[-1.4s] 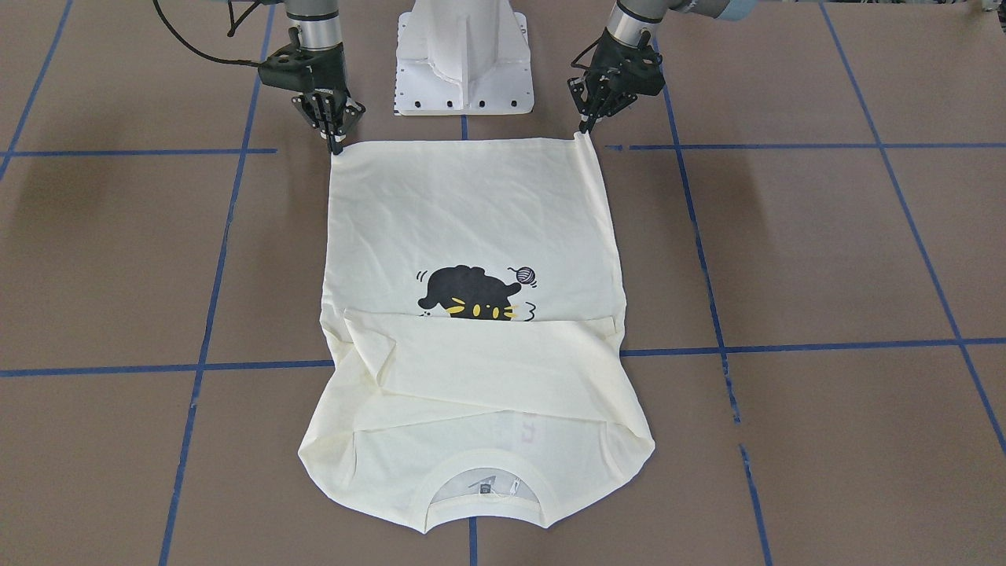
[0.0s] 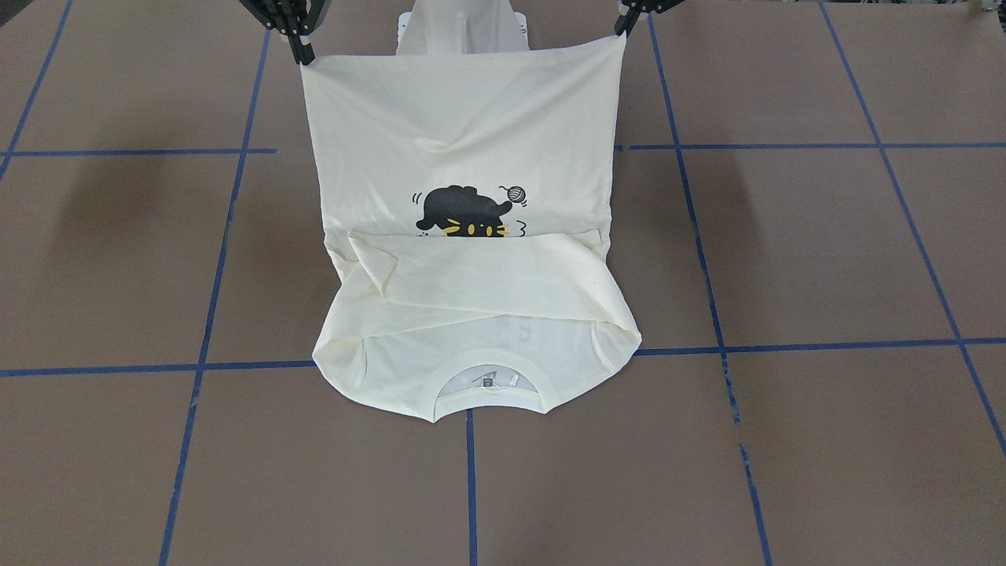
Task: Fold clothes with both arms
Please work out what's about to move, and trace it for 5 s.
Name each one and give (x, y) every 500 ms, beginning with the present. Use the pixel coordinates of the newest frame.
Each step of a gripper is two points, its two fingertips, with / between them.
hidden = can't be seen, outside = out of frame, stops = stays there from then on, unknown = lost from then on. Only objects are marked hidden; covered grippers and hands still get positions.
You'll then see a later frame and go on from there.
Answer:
white T-shirt: (472, 239) (476, 263) (480, 288) (484, 312) (484, 317) stops
robot's left gripper: (620, 36)/(619, 36) (631, 121)/(630, 121) (645, 218)/(644, 218) (651, 305)/(650, 305) (654, 350)/(653, 350) (653, 355)/(652, 355) (652, 351)/(639, 350) (644, 288)/(593, 279) (628, 241)/(583, 234) (612, 231)/(582, 226) (604, 227)/(581, 223)
robot's right gripper: (308, 64)/(307, 64) (308, 163)/(307, 163) (316, 276)/(315, 276) (318, 344)/(317, 344) (326, 390)/(324, 389) (313, 399)/(312, 399) (316, 397)/(305, 394) (346, 383)/(292, 376) (353, 374)/(289, 367) stops

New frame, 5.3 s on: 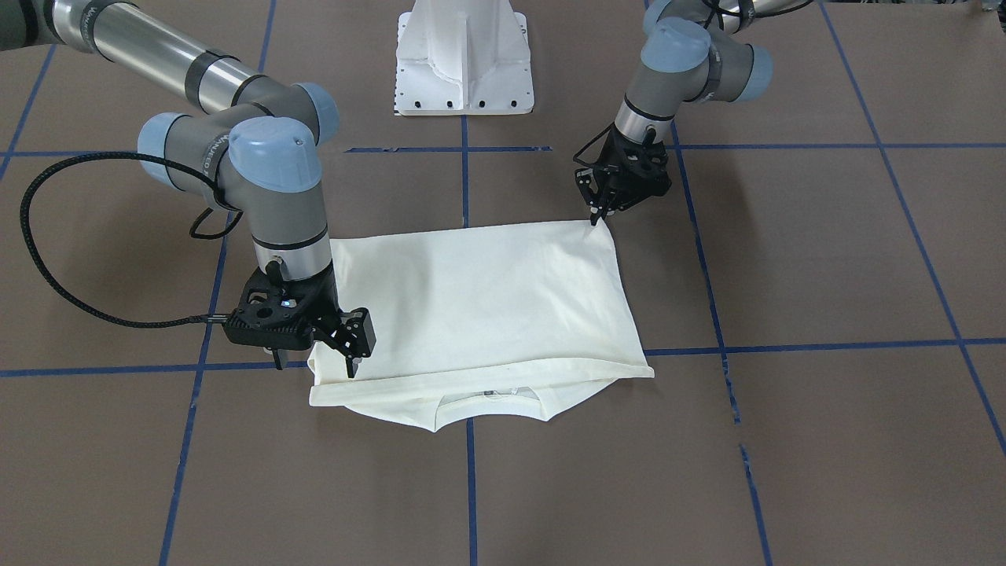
white T-shirt: (479, 321) (524, 348) (569, 374) (600, 394) (615, 406) (618, 409) (618, 409) (618, 409) (617, 409) stops
robot's left gripper: (595, 225)/(594, 224) (638, 245)/(637, 245) (726, 365)/(725, 365) (754, 502)/(752, 502) (783, 486)/(750, 481) (798, 463)/(729, 449) (797, 458)/(729, 445) (795, 457)/(727, 444) (793, 457)/(725, 443) (791, 455)/(723, 442) (783, 452)/(716, 439)
robot's right gripper: (351, 374)/(286, 367) (352, 373)/(287, 366) (354, 372)/(289, 365) (361, 366)/(296, 360) (403, 359)/(342, 349) (487, 386)/(438, 372) (505, 389)/(475, 380) (505, 386)/(476, 378) (502, 382)/(482, 376) (493, 379)/(489, 378) (486, 366)/(485, 366)

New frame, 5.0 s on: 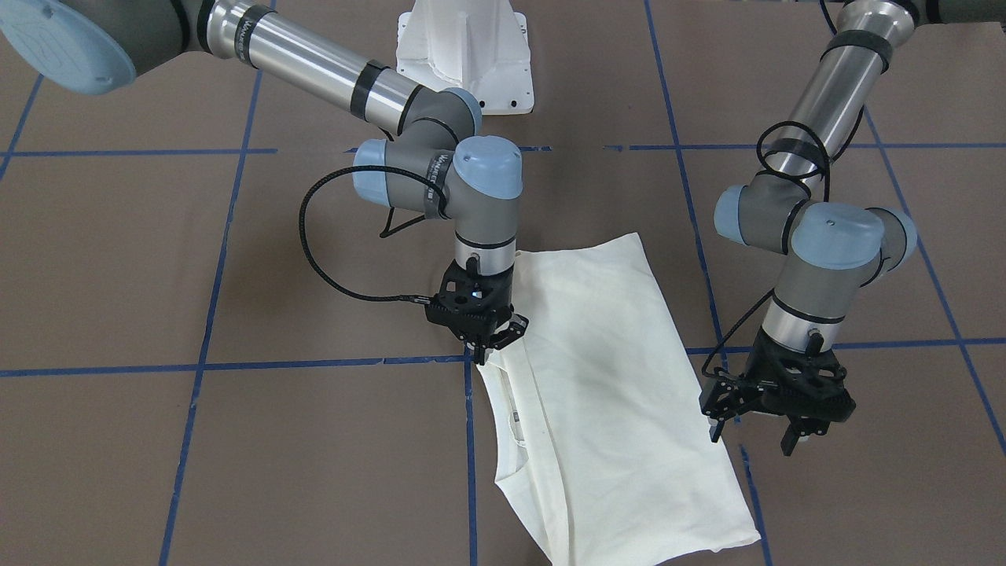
white T-shirt: (610, 406) (558, 385) (506, 364) (479, 354) (479, 354) (479, 354) (479, 354) (479, 354) (477, 351) (470, 345) (463, 339)
robot's left gripper: (782, 452)/(715, 439) (771, 445)/(705, 431) (763, 441)/(697, 427) (759, 439)/(694, 425) (754, 437)/(689, 423) (729, 425)/(667, 412) stops
robot's right gripper: (482, 363)/(481, 362) (418, 313)/(417, 313) (382, 284)/(380, 283) (404, 267)/(372, 267) (440, 211)/(390, 223) (436, 196)/(393, 208) (423, 199)/(411, 203) (424, 195)/(411, 200) (417, 197)/(414, 198) (409, 200)/(408, 201) (369, 190)/(368, 191)

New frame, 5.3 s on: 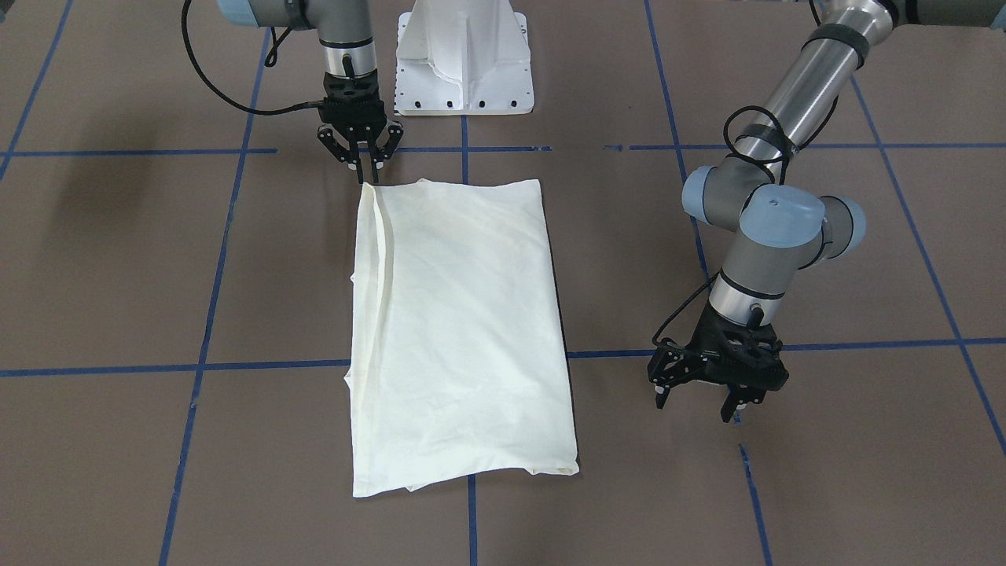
robot's left gripper: (721, 419)/(660, 406) (716, 417)/(657, 403) (687, 390)/(630, 378) (627, 273)/(581, 262) (570, 202)/(535, 196) (553, 195)/(527, 194) (542, 195)/(516, 194) (534, 197)/(508, 196) stops
robot's right gripper: (372, 183)/(367, 183) (399, 179)/(353, 184) (431, 169)/(380, 178) (429, 173)/(384, 177) (420, 183)/(378, 184) stops

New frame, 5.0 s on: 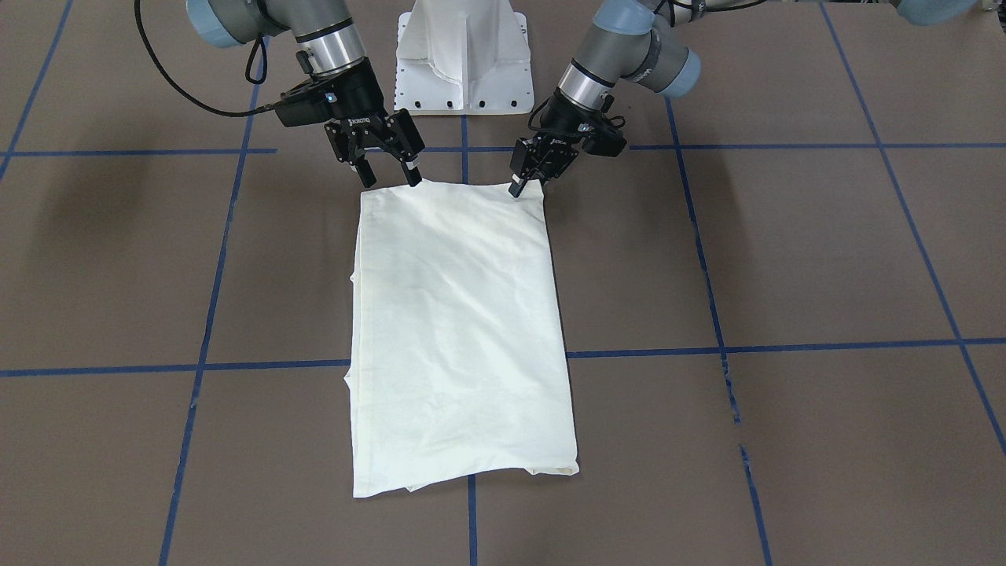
robot's right gripper: (415, 186)/(373, 188) (415, 189)/(374, 189) (415, 188)/(379, 181) (409, 197)/(377, 185) (408, 204)/(377, 191) (411, 208)/(382, 196) (408, 213)/(386, 204) (412, 215)/(387, 204) (419, 210)/(382, 193) (420, 211)/(384, 194) (422, 216)/(388, 200)

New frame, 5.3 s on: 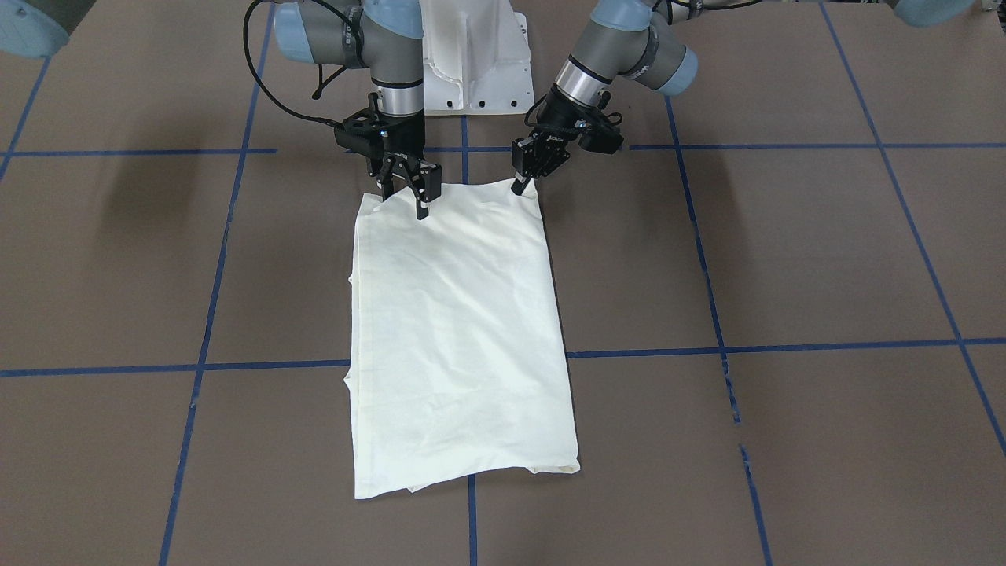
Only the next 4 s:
white T-shirt: (459, 335) (459, 335) (459, 332) (460, 319) (463, 270) (466, 237) (468, 255) (470, 274) (472, 289)
robot's left gripper: (516, 195)/(515, 195) (517, 195)/(516, 195) (516, 195)/(515, 195) (512, 172)/(511, 172) (518, 103)/(517, 103) (525, 102)/(523, 102) (532, 142)/(530, 142) (540, 189)/(539, 189) (551, 234)/(549, 234)
robot's right gripper: (421, 219)/(390, 205) (424, 221)/(399, 210) (412, 219)/(410, 218) (416, 201)/(414, 200) (405, 136)/(403, 135) (411, 135)/(409, 135) (420, 168)/(418, 168) (425, 212)/(423, 211) (424, 250)/(422, 249)

